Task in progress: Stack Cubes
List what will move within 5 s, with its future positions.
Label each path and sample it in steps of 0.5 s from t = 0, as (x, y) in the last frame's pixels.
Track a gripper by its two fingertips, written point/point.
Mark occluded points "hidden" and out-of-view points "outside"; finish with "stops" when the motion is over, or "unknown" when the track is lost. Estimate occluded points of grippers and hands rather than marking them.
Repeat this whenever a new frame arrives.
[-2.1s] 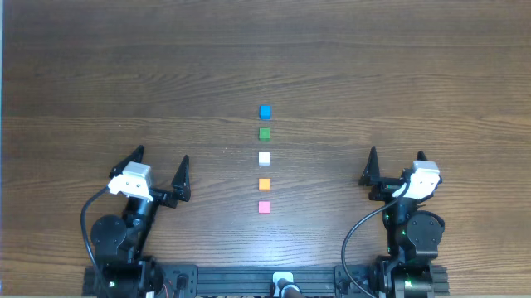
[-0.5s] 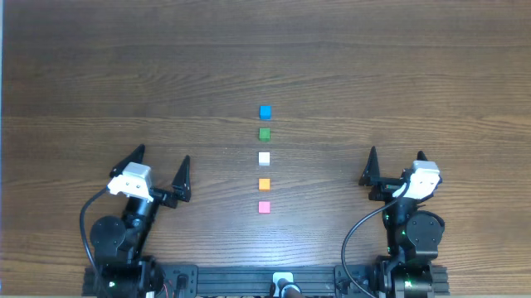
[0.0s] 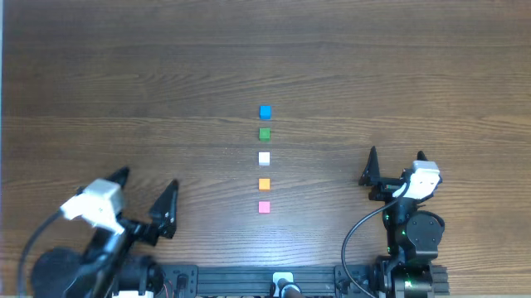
robot's left gripper: (132, 165)/(177, 177) (142, 189)/(186, 198) (199, 184)/(240, 203) (240, 181)/(282, 187) (245, 201)/(286, 200) (242, 208)/(281, 206) (245, 208)/(282, 207) (246, 207)/(276, 208) (249, 207)/(274, 208) (252, 208)/(272, 209) (255, 207)/(270, 208)

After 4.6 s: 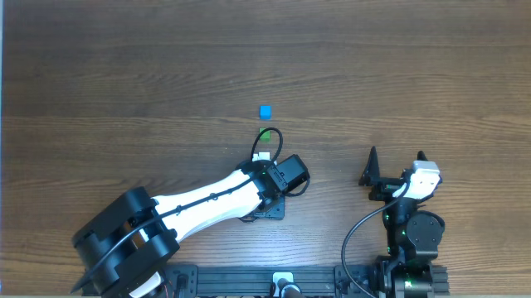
robot's left gripper: (252, 208)/(273, 209) (255, 207)/(269, 208) (257, 206)/(268, 207) (258, 206)/(266, 206) (258, 195)/(266, 196) (259, 150)/(268, 150) stops

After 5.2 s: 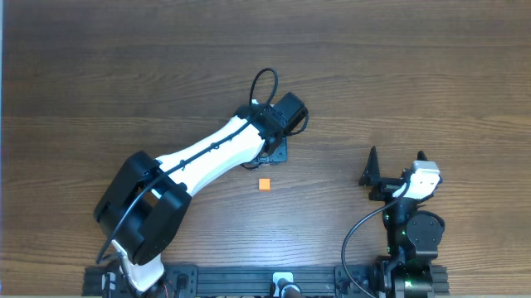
robot's left gripper: (259, 154)/(268, 154) (259, 154)/(267, 154) (259, 154)/(267, 154) (259, 154)/(267, 154) (257, 155)/(270, 154) (251, 157)/(272, 156) (253, 169)/(275, 170) (256, 182)/(278, 183) (258, 185)/(280, 185) (257, 186)/(277, 187) (259, 188)/(273, 188)

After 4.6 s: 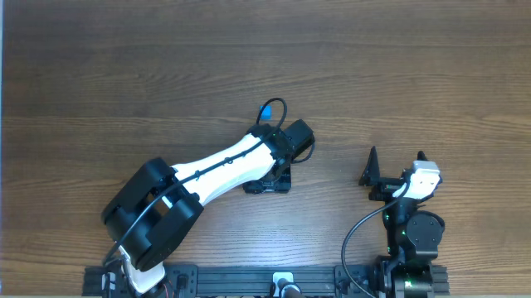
robot's left gripper: (257, 187)/(276, 187) (258, 188)/(272, 188) (262, 187)/(267, 187) (261, 187)/(268, 187) (260, 164)/(268, 164) (258, 152)/(267, 152) stops

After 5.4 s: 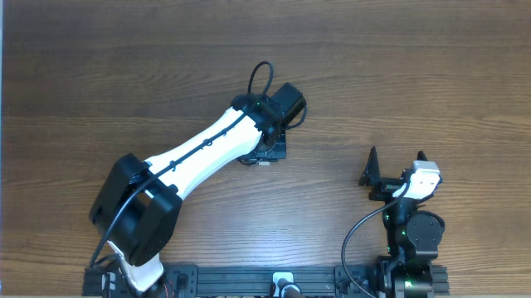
robot's left gripper: (259, 154)/(267, 154) (256, 154)/(269, 154) (239, 149)/(278, 149) (134, 133)/(185, 116) (86, 168)/(128, 142) (135, 157)/(175, 145) (138, 164)/(177, 151) (135, 177)/(177, 168) (140, 158)/(183, 161) (127, 152)/(172, 154) (126, 153)/(170, 155)

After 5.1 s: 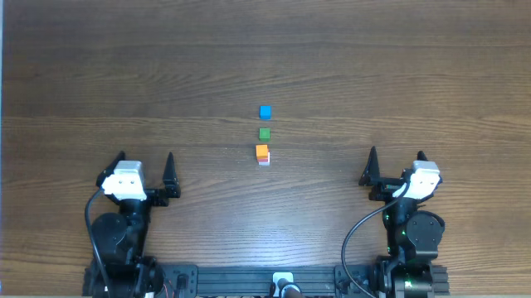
robot's right gripper: (374, 148)/(418, 152) (374, 148)/(418, 152) (374, 148)/(418, 152) (372, 148)/(415, 151) (342, 160)/(381, 149) (349, 127)/(395, 115) (265, 102)/(305, 93) (254, 122)/(290, 116) (249, 136)/(284, 131) (254, 134)/(284, 131) (254, 133)/(278, 130)

